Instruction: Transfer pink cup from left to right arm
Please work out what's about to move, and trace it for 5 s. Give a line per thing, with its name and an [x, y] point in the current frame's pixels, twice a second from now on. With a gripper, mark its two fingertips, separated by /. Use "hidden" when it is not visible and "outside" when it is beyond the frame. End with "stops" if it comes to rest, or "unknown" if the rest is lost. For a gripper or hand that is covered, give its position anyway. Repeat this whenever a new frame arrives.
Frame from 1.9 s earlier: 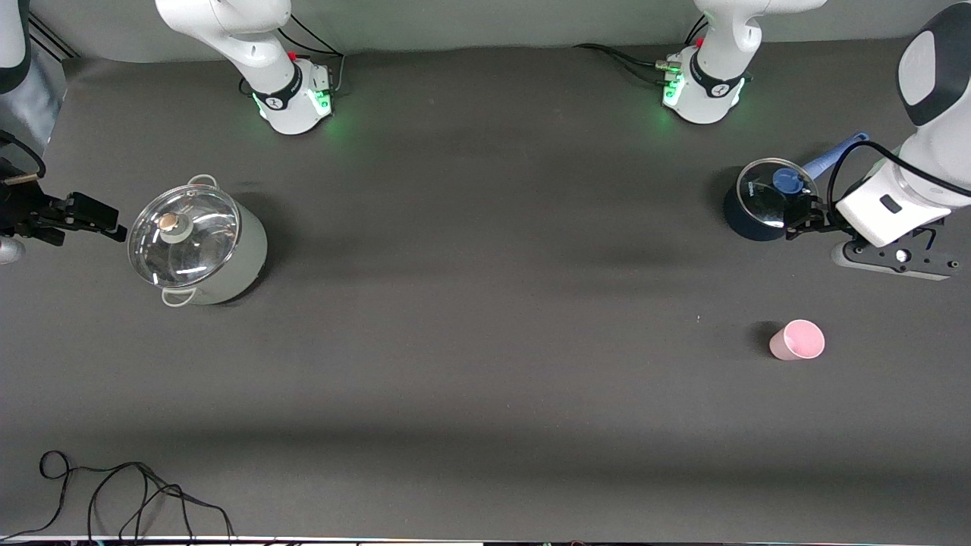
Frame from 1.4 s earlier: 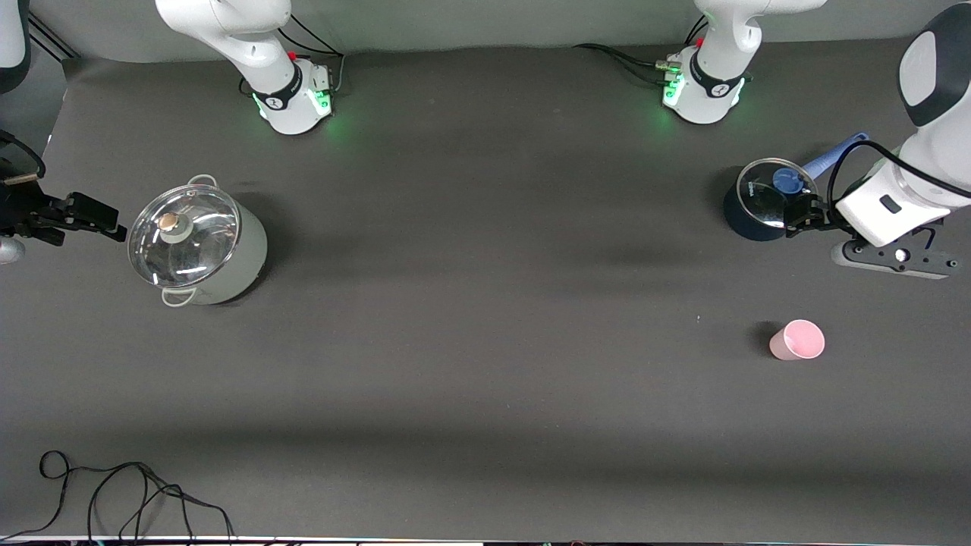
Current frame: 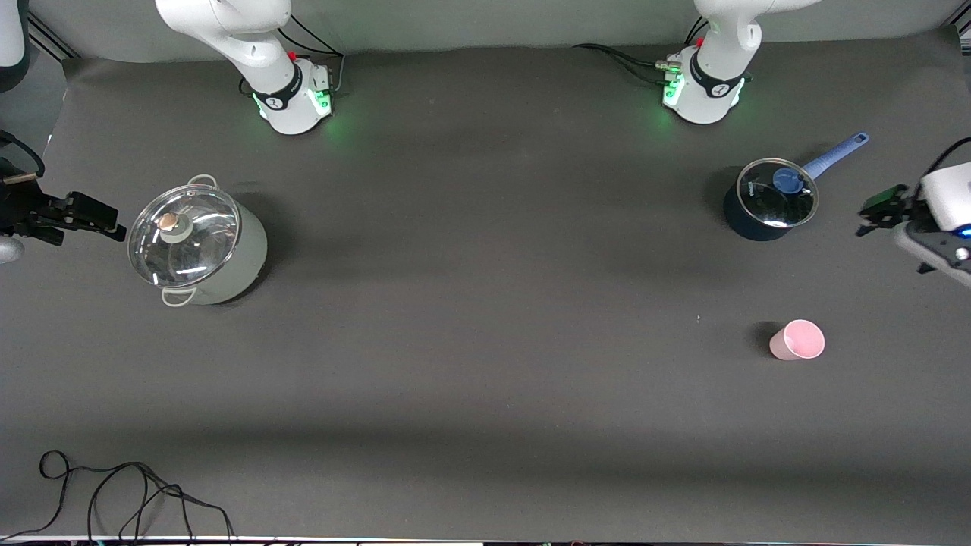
robot's left gripper: [865, 233]/[921, 268] [932, 252]/outside [927, 277]/[954, 324] [901, 288]/[923, 332] [860, 302]/[878, 344] [833, 302]/[849, 341] [811, 305]/[827, 343] [790, 313]/[805, 350] [777, 324]/[793, 361] [769, 331]/[786, 369] [757, 338]/[770, 368]

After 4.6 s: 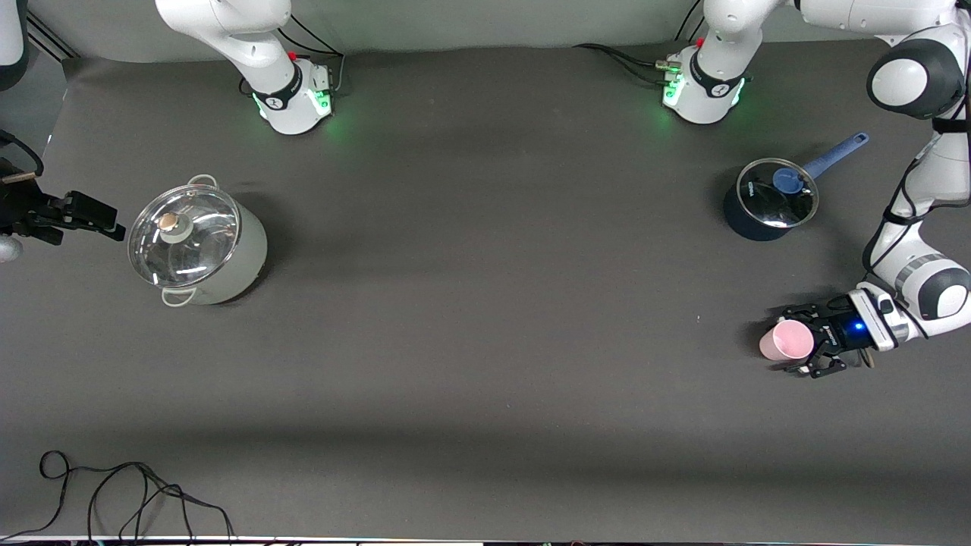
pink cup: [786, 341] [781, 346] [761, 355] [692, 381] [603, 410] [513, 409] [451, 384] [400, 347] [373, 320] stops
robot's left gripper: [768, 331]/[785, 369] [756, 340]/[767, 368] [739, 345]/[749, 372] [664, 374]/[672, 405] [574, 411]/[586, 446] [480, 410]/[497, 444] [415, 380]/[434, 415] [369, 343]/[391, 377] [350, 322]/[372, 355] stops
robot's right gripper: [63, 239]/[121, 236] [62, 238]/[120, 235] [60, 194]/[103, 220] [87, 172]/[116, 209] [92, 175]/[122, 211] [99, 182]/[130, 219] [112, 187]/[145, 222] [161, 206]/[199, 237] [213, 222]/[253, 255] [278, 229]/[320, 263] [310, 247]/[353, 281]

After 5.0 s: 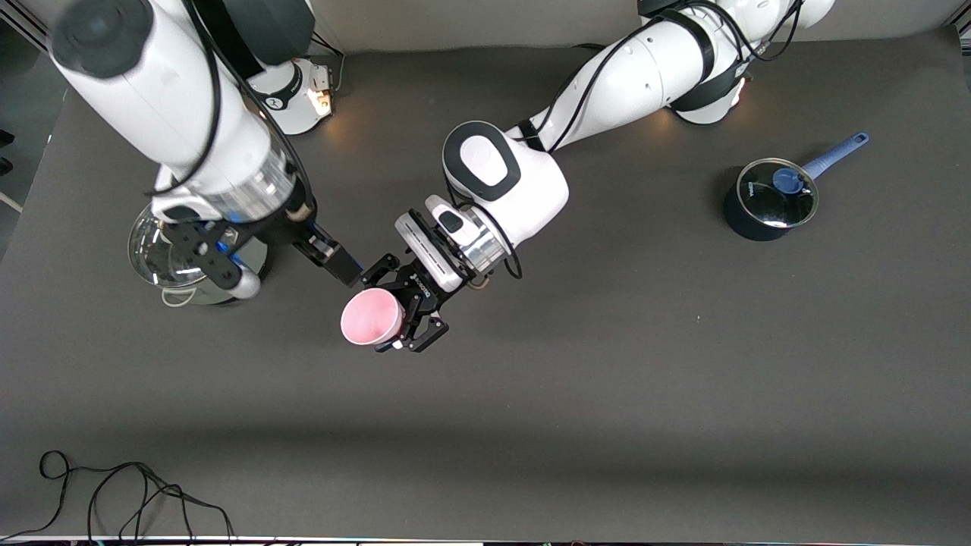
pink cup: [373, 317] [373, 317] [372, 316] [369, 313] [369, 314] [364, 324] [314, 355] [227, 379] [114, 378] [44, 341] [91, 352]
robot's left gripper: [350, 320]/[372, 352] [350, 320]/[372, 352] [350, 320]/[372, 352] [346, 315]/[368, 348] [347, 317]/[368, 349] [353, 318]/[386, 365] [382, 353]/[415, 402] [490, 388]/[507, 447] [627, 351]/[627, 409] [732, 287]/[726, 344] [818, 232]/[845, 292]
robot's right gripper: [310, 247]/[353, 281] [328, 278]/[369, 312] [337, 290]/[364, 312] [352, 302]/[353, 303] [352, 303]/[353, 304] [348, 311]/[349, 312] [296, 343]/[297, 344] [211, 368]/[212, 369] [86, 373]/[88, 374] [2, 339]/[4, 338] [64, 356]/[66, 356]

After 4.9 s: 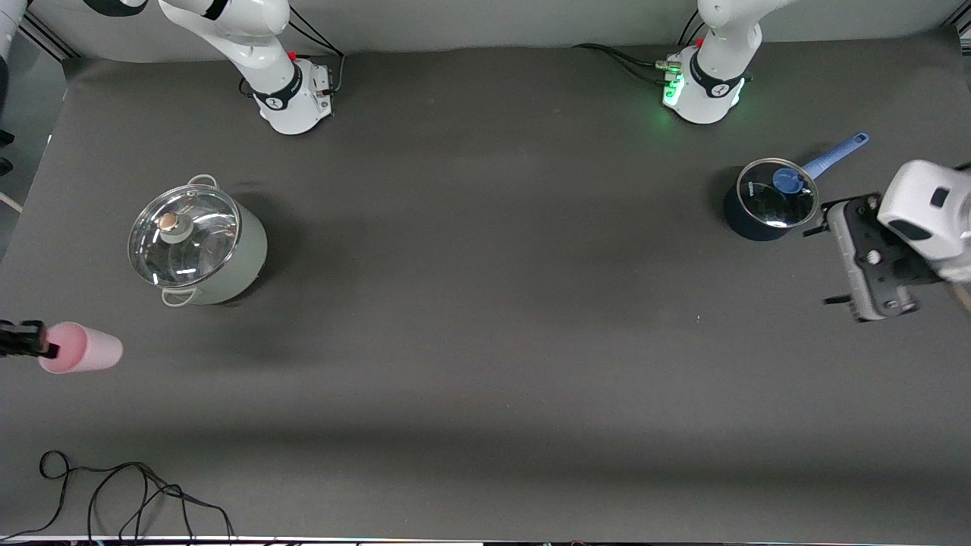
pink cup: [80, 349] [145, 367] [162, 373] [179, 379] [190, 382] stops
robot's left gripper: [809, 237]/[828, 298] [832, 226]/[893, 261] [831, 237]/[899, 252] [824, 241]/[890, 255] [817, 237]/[881, 252] [806, 236]/[874, 249] [808, 236]/[876, 245] [808, 239]/[873, 248] [822, 236]/[886, 250] [817, 237]/[879, 251] [819, 227]/[881, 241]
robot's right gripper: [52, 352]/[54, 352] [123, 372]/[125, 372] [166, 383]/[167, 383] [169, 386]/[172, 386] [155, 388]/[181, 383] [138, 388]/[181, 378] [75, 338]/[127, 323] [61, 274]/[118, 264] [77, 235]/[133, 233] [68, 238]/[125, 240] [55, 244]/[112, 247]

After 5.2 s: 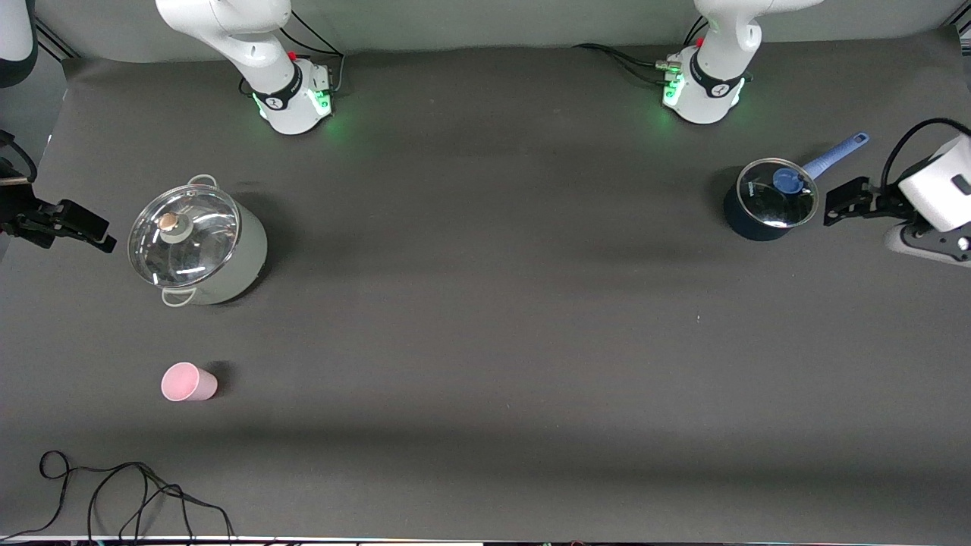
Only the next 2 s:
robot's right gripper: [53, 243]/[110, 247] [64, 244]/[122, 246] [78, 224]/[135, 223] [79, 217]/[136, 211] [79, 217]/[136, 211]

